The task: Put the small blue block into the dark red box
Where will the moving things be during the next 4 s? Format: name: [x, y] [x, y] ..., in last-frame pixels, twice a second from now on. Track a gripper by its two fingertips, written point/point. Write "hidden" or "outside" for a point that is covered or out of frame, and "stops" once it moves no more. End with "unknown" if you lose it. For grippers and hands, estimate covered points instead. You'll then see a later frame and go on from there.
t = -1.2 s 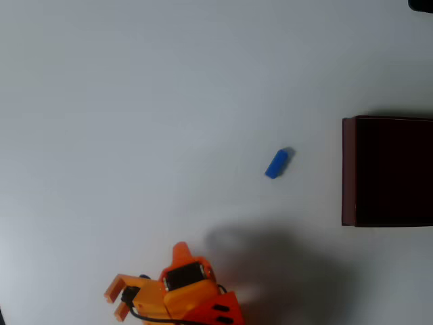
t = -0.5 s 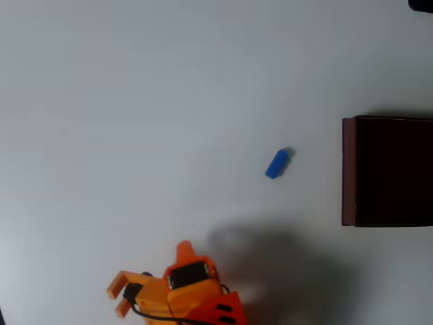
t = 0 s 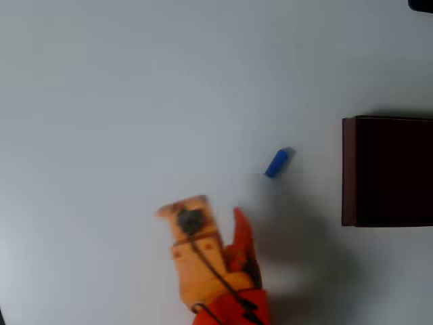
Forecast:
small blue block: [277, 164] hidden hidden hidden hidden [279, 174] hidden hidden [405, 190]
orange robot gripper: [236, 208]/[206, 218] [287, 199]/[255, 194] [293, 180]/[266, 170] [288, 173]/[269, 163] [286, 172]/[273, 164] [332, 180]/[319, 174] [373, 194]/[359, 191] [308, 211]/[300, 212] [244, 227]/[241, 233]

